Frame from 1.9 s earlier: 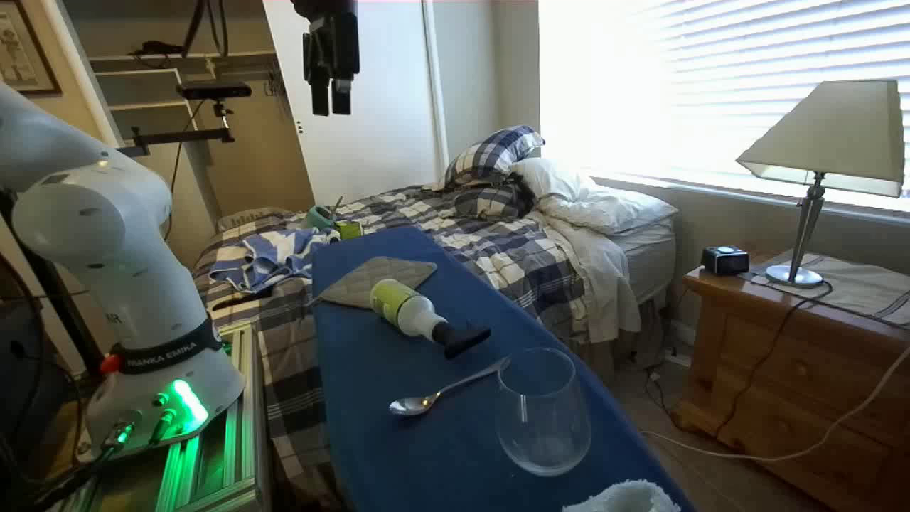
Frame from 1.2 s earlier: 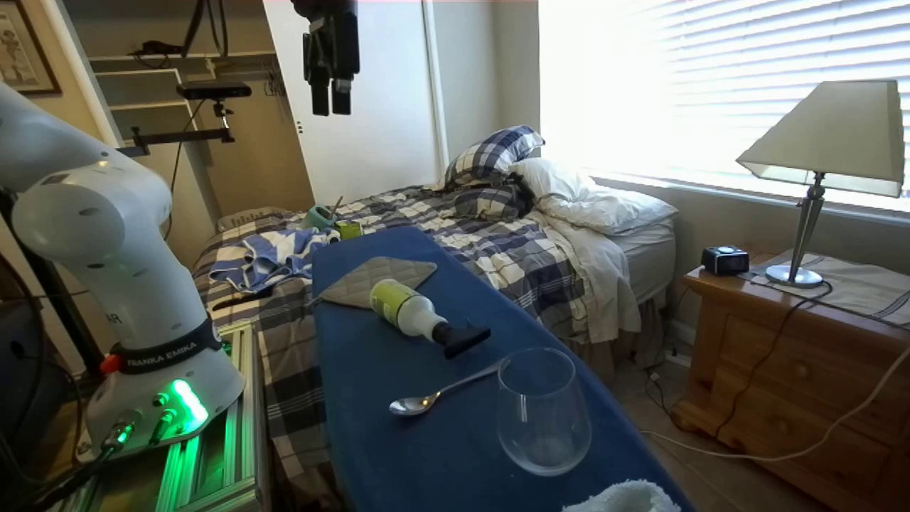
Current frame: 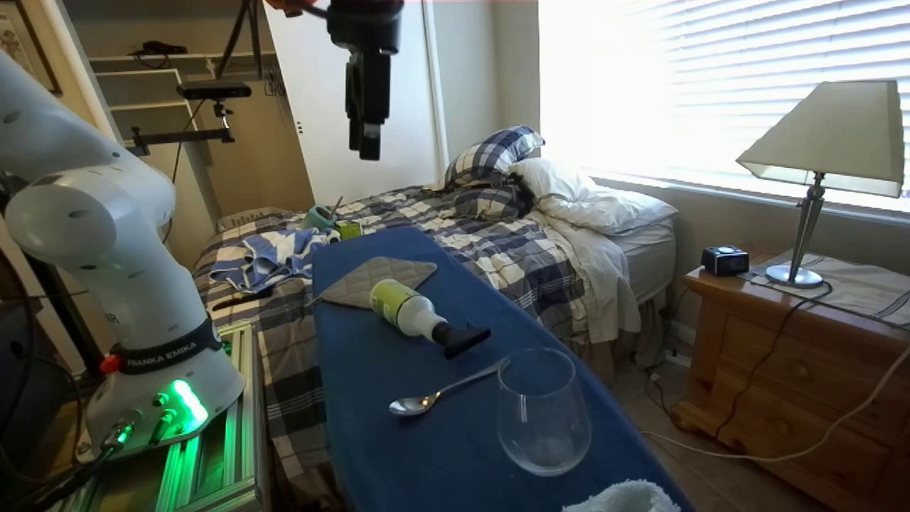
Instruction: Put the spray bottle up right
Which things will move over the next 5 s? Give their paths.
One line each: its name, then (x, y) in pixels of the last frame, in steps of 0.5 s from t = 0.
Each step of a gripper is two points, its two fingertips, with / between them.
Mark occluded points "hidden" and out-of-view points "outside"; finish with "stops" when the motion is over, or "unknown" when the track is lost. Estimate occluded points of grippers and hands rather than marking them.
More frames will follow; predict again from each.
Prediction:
gripper: (368, 159)/(358, 152) (354, 235)/(354, 206) (355, 255)/(358, 222) (408, 302)/(402, 265) (420, 335)/(409, 292) (428, 344)/(411, 300) (447, 348)/(420, 307) (465, 348)/(434, 308) (467, 353)/(441, 319) (470, 351)/(442, 314) (464, 345)/(451, 328)

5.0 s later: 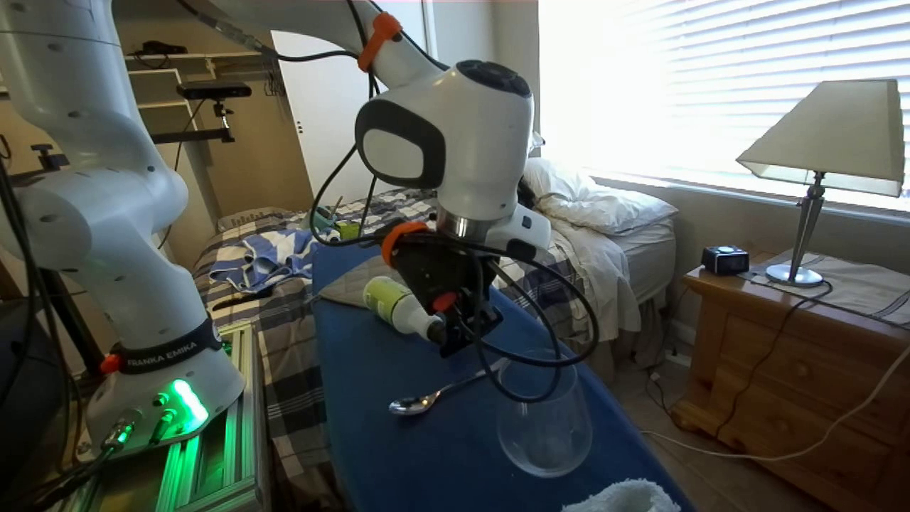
white spray bottle with green label: (415, 316) (410, 316) (405, 316) (402, 316) (402, 316) (401, 314) (400, 311) (405, 303) (418, 289) (431, 278) (444, 267)
gripper: (464, 345)/(451, 328) (464, 349)/(450, 331) (469, 352)/(443, 314) (469, 352)/(442, 312) (461, 357)/(435, 316) (453, 353)/(437, 327) (452, 349)/(440, 331) (457, 335)/(445, 319) (469, 303)/(455, 290) (485, 268)/(468, 259) (498, 236)/(479, 231)

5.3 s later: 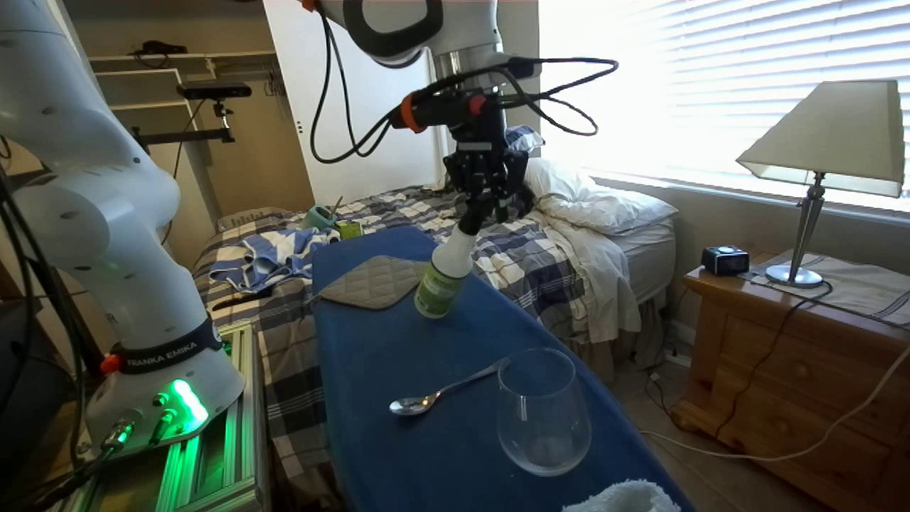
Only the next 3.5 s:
white spray bottle with green label: (452, 260) (466, 261) (472, 263) (469, 262) stops
gripper: (502, 221)/(482, 219) (504, 204)/(484, 204) (498, 204)/(479, 205) (502, 203)/(469, 205) (504, 199)/(460, 201) (481, 187)/(442, 182) (489, 146)/(450, 146) (485, 117)/(449, 119)

